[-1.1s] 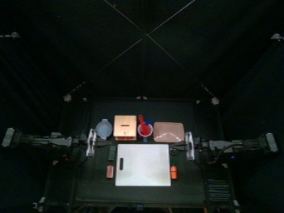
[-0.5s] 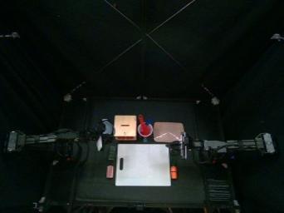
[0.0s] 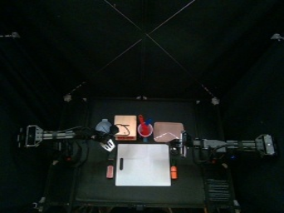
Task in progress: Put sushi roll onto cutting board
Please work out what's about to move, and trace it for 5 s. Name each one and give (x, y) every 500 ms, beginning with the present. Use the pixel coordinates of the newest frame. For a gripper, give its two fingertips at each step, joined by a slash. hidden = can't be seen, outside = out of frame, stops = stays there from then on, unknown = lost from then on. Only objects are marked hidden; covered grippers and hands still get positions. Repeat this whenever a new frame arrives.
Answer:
dark green sushi roll: (112, 153) (112, 153) (112, 153) hidden hidden hidden (139, 161) (140, 162) stops
left gripper: (108, 159)/(111, 158) (106, 158)/(116, 157) (107, 156)/(116, 157) (108, 155)/(116, 156) (108, 154)/(115, 155) (113, 155)/(119, 156) (132, 161)/(138, 162) (137, 163)/(144, 164) (139, 163)/(145, 164) (134, 164)/(139, 162) (125, 165)/(129, 158)

